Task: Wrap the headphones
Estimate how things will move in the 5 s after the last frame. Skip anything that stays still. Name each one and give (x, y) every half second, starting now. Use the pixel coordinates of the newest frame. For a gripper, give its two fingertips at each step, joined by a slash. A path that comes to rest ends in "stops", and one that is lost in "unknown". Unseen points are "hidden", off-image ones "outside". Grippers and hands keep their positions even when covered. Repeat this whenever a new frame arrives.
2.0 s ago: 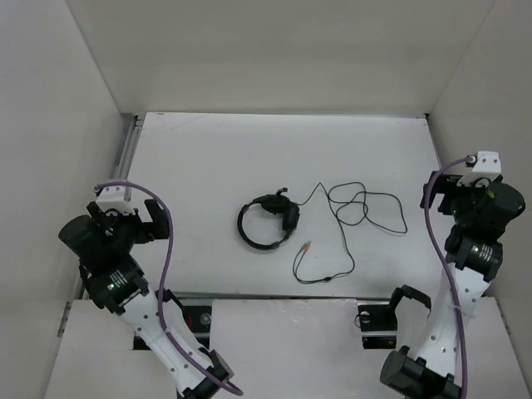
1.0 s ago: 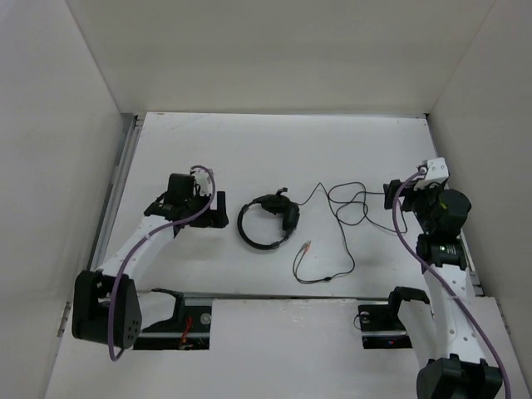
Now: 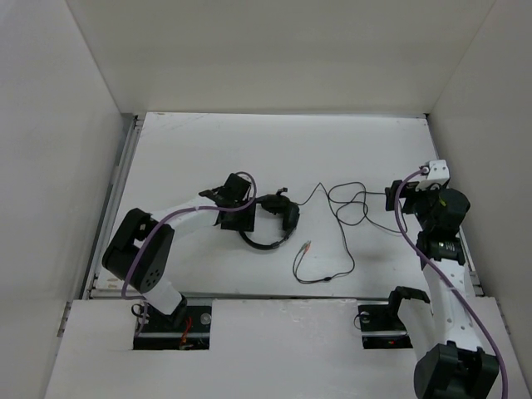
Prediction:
black wired headphones: (270, 219) (276, 227) (267, 195) (267, 140) (255, 126) (248, 108) (234, 89) (213, 66) (202, 55) (208, 69) (243, 134)
robot's left gripper: (238, 229)/(251, 230) (244, 231)/(246, 230) (235, 196)/(238, 196) (230, 121)/(233, 122) (212, 113)/(215, 115) (202, 93)/(206, 94) (186, 76)/(190, 76) (166, 61)/(170, 61) (155, 51)/(158, 51) (165, 67)/(169, 67) (201, 129)/(204, 130)
robot's right gripper: (386, 187)/(416, 184) (392, 187)/(422, 186) (384, 183)/(414, 179) (336, 173)/(363, 150) (296, 167)/(317, 137) (274, 186)/(289, 156) (273, 190)/(285, 166) (275, 202)/(280, 189) (275, 215)/(278, 206) (295, 197)/(295, 197) (304, 165)/(304, 165)

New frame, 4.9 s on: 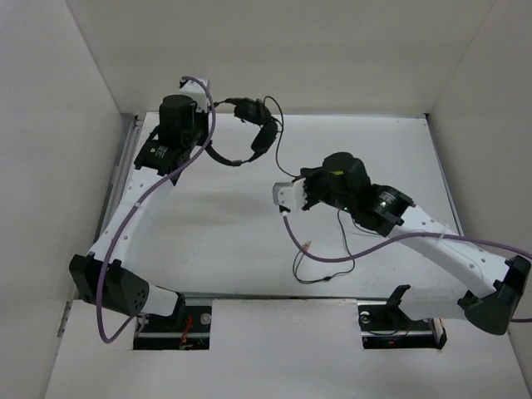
black wired headphones: (244, 131) (238, 151) (242, 158) (263, 159) (284, 163) (281, 155) (274, 124) (261, 80) (238, 46) (228, 35) (211, 32)
robot's left gripper: (201, 125)/(205, 125) (199, 147)/(202, 148) (203, 150)/(206, 150) (227, 144)/(230, 146) (247, 141)/(250, 143) (248, 127)/(251, 129) (236, 95)/(239, 97) (219, 67)/(223, 67) (196, 45)/(199, 45) (183, 34)/(186, 34) (164, 35)/(167, 35)
robot's right gripper: (302, 169)/(302, 169) (343, 68)/(343, 68) (331, 65)/(331, 65) (292, 81)/(292, 81) (319, 60)/(319, 60) (327, 78)/(327, 78) (300, 122)/(300, 122) (287, 149)/(287, 149) (280, 171)/(279, 170) (264, 205)/(263, 204) (267, 234)/(267, 234)

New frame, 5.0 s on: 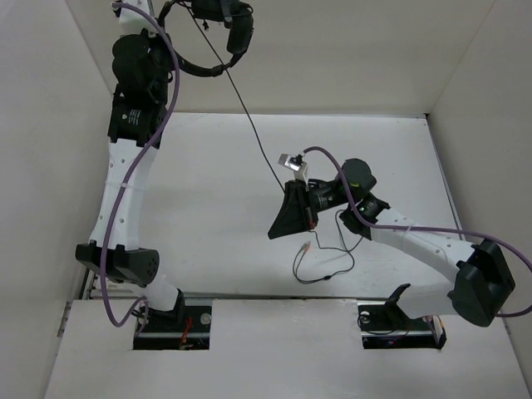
black wired headphones: (209, 32) (227, 74) (259, 144) (283, 165) (297, 184) (299, 166) (299, 131) (265, 71) (226, 39) (210, 29) (197, 21)
robot's left gripper: (162, 36)/(166, 35) (187, 75)/(190, 75) (225, 128)/(228, 130) (257, 146)/(260, 148) (270, 156)/(272, 159) (271, 131)/(273, 134) (266, 95)/(269, 98) (219, 41)/(223, 43) (166, 25)/(170, 26) (159, 24)/(163, 24) (146, 23)/(150, 22)
robot's right gripper: (268, 234)/(268, 234) (276, 171)/(276, 171) (299, 117)/(299, 117) (335, 69)/(335, 69) (320, 64)/(320, 64) (314, 102)/(314, 102) (267, 159)/(268, 158) (259, 212)/(257, 210) (263, 224)/(261, 221) (261, 229)/(260, 229) (259, 229)/(259, 229)

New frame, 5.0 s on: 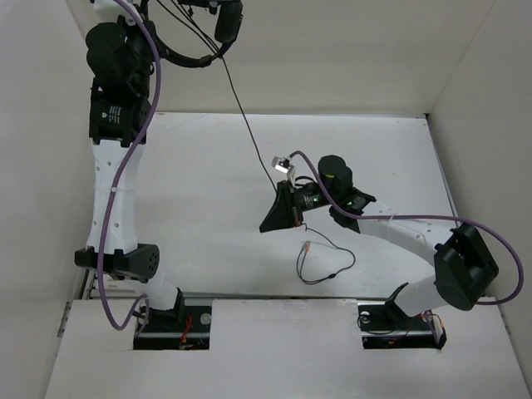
black wired headphones: (196, 21) (209, 32) (249, 103) (285, 164) (291, 172) (305, 178) (300, 175) (295, 178) (300, 160) (299, 118) (265, 45)
robot's left gripper: (146, 23)/(150, 22) (154, 33)/(158, 33) (203, 83)/(206, 85) (253, 134)/(255, 137) (261, 140)/(264, 142) (281, 143)/(283, 146) (275, 143)/(277, 146) (269, 145)/(271, 148) (271, 124)/(274, 127) (263, 84)/(267, 87) (216, 25)/(220, 26)
robot's right gripper: (259, 229)/(259, 229) (265, 200)/(265, 200) (317, 123)/(317, 123) (343, 91)/(343, 91) (339, 80)/(339, 80) (327, 80)/(327, 80) (337, 75)/(337, 75) (356, 64)/(356, 64) (335, 82)/(335, 82) (288, 126)/(288, 126) (254, 176)/(254, 174)

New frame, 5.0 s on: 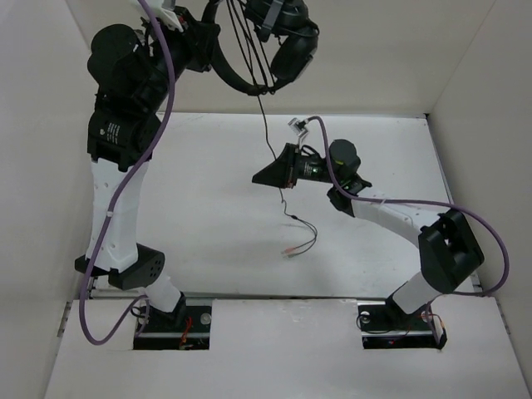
black wired headphones: (264, 42) (222, 24) (207, 22) (201, 20) (225, 60) (258, 123) (273, 147) (286, 165) (294, 151) (289, 126) (269, 92)
robot's left gripper: (211, 23)/(215, 23) (167, 14)/(172, 15) (151, 9)/(156, 9) (144, 12)/(148, 12) (177, 53)/(181, 53) (218, 107)/(221, 108) (239, 122)/(242, 124) (258, 135)/(261, 138) (265, 119)/(268, 122) (261, 96)/(264, 99) (231, 54)/(235, 56)
robot's right gripper: (252, 179)/(252, 178) (237, 213)/(237, 213) (272, 172)/(272, 172) (260, 183)/(260, 183) (251, 161)/(251, 161) (285, 111)/(285, 111) (316, 64)/(316, 64) (315, 65)/(316, 65) (314, 81)/(315, 81) (278, 142)/(280, 140) (250, 183)/(251, 180)

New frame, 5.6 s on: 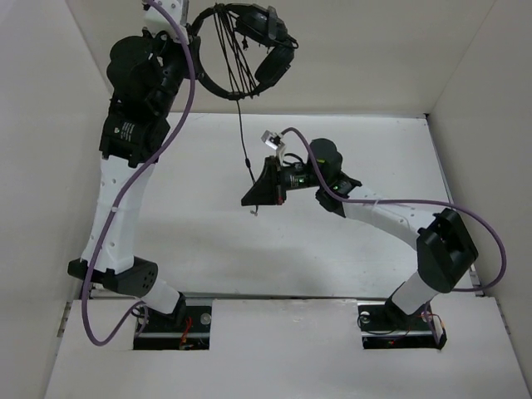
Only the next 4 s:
black wired headphones: (245, 51) (251, 86) (259, 125) (269, 159) (279, 178) (285, 184) (283, 181) (283, 172) (285, 179)
robot's left gripper: (192, 35)/(197, 36) (187, 57)/(191, 57) (222, 104)/(225, 106) (241, 134)/(244, 136) (252, 152)/(254, 155) (264, 154)/(266, 157) (260, 156)/(262, 158) (260, 149)/(262, 151) (260, 164)/(262, 165)
robot's right gripper: (241, 202)/(241, 202) (259, 158)/(259, 158) (279, 115)/(279, 115) (285, 116)/(285, 116) (291, 134)/(291, 131) (301, 141)/(302, 134) (306, 151)/(308, 143) (329, 157)/(332, 150) (337, 158)/(341, 152)

